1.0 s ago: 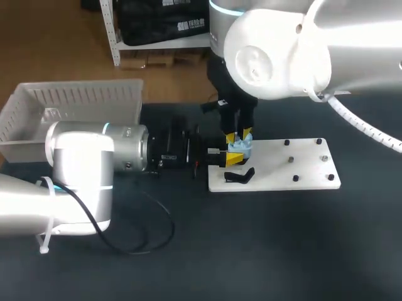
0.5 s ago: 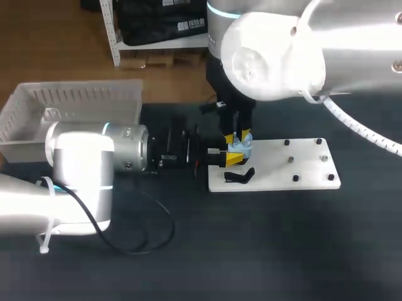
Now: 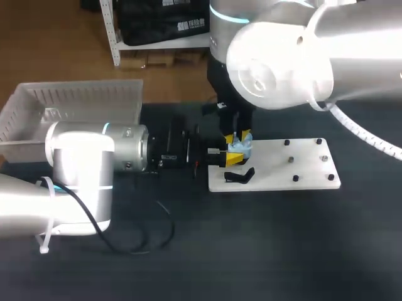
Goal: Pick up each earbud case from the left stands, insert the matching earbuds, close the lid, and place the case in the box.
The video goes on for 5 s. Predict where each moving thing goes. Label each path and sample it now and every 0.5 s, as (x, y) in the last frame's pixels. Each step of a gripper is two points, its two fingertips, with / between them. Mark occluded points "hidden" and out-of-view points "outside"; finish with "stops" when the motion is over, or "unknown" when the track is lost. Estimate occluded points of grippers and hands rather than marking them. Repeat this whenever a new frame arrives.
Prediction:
robot's right gripper: (234, 142)/(240, 140) (235, 144)/(242, 142) (235, 144)/(242, 142) (235, 143)/(242, 141) (234, 143)/(241, 141) (235, 145)/(242, 143) (234, 146)/(241, 144) (224, 147)/(245, 140) (226, 126)/(267, 123) (247, 126)/(287, 126) (250, 142)/(290, 139)

